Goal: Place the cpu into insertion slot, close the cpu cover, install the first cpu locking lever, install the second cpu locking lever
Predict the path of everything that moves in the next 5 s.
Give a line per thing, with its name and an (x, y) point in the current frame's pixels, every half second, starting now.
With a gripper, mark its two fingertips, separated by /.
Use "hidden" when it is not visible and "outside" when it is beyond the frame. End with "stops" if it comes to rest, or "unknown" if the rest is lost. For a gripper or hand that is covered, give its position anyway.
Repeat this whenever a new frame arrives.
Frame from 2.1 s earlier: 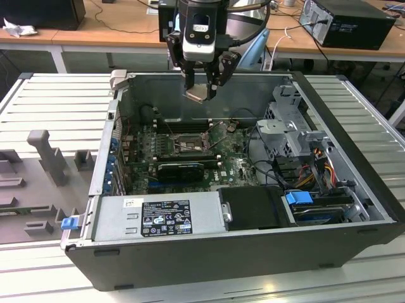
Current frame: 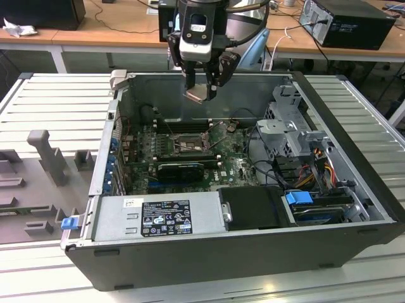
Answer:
gripper: (209, 99)/(192, 90) (209, 99)/(192, 90) (209, 99)/(192, 90) (209, 99)/(193, 90) (209, 100)/(195, 90) (209, 101)/(196, 90) (209, 102)/(197, 90) (208, 103)/(198, 91) (208, 104)/(199, 91) stops

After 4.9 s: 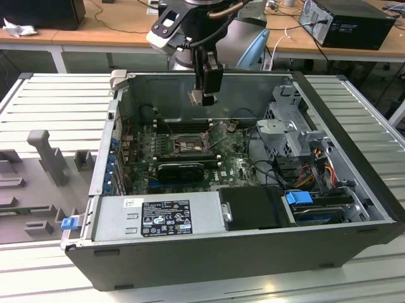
silver cpu chip: (202, 97) (202, 99) (202, 102) (202, 105) (201, 108) (200, 111) (198, 114) (196, 117) (195, 121) (195, 124) (194, 127)
gripper: (207, 105)/(202, 92) (206, 107)/(202, 93) (206, 109)/(202, 96) (206, 113)/(202, 100) (206, 115)/(203, 102) (203, 118)/(200, 105) (199, 122)/(197, 108) (199, 125)/(197, 112) (198, 130)/(195, 116) (197, 133)/(195, 120) (196, 136)/(194, 122)

